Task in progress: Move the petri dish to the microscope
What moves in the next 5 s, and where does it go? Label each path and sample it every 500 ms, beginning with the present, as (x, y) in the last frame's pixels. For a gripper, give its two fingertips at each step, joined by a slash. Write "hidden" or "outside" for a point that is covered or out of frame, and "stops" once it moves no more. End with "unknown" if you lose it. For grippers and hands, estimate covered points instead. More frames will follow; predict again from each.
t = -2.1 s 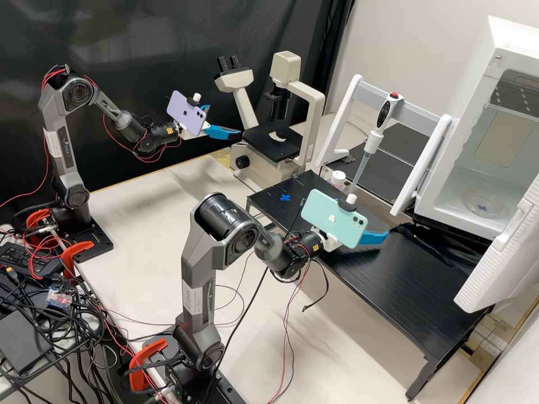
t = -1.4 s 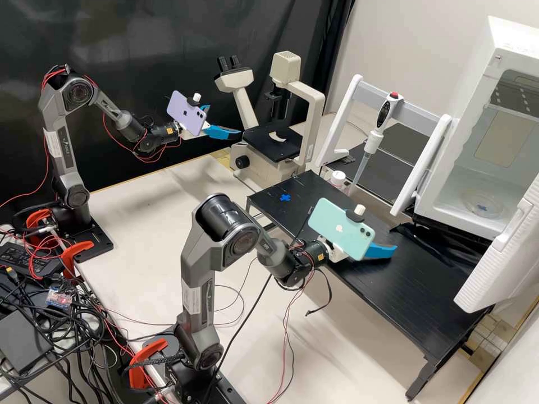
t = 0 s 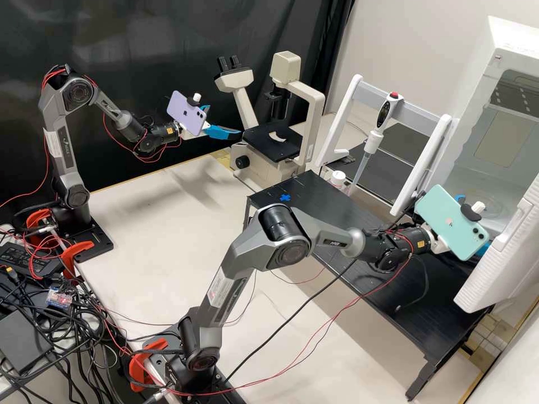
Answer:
clear petri dish: (482, 203) hidden hidden hidden hidden (480, 204) (477, 207) (474, 209) (464, 217) (430, 215) (365, 171)
robot's right gripper: (511, 248)/(471, 202) (514, 214)/(471, 176) (517, 222)/(472, 188) (507, 218)/(476, 196) (505, 216)/(474, 195) (505, 216)/(474, 195) (497, 215)/(466, 195) (493, 223)/(462, 201) (484, 232)/(452, 207) (449, 227)/(418, 200) (385, 177)/(351, 159)

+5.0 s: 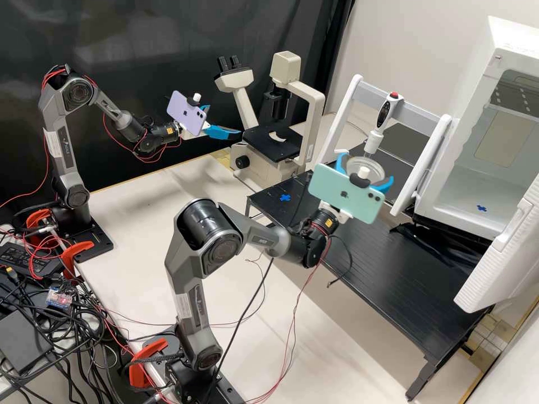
clear petri dish: (365, 171) (321, 151) hidden hidden hidden hidden hidden hidden hidden hidden hidden
robot's right gripper: (385, 177)/(351, 159) (332, 146)/(299, 136) (302, 142)/(271, 136) (296, 138)/(266, 134) (296, 139)/(268, 136) (273, 142)/(245, 139) (279, 141)/(252, 138) (289, 143)/(261, 141) (298, 146)/(269, 142) (294, 145)/(267, 140) (289, 146)/(262, 141)

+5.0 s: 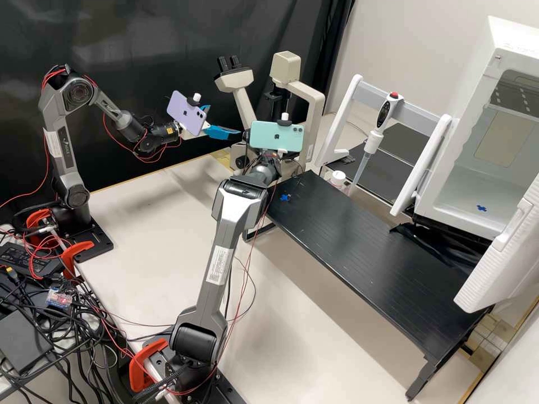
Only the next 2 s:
robot's right gripper: (289, 146)/(262, 141) (295, 145)/(255, 139) (296, 146)/(256, 141) (296, 147)/(254, 140) (301, 147)/(254, 141)

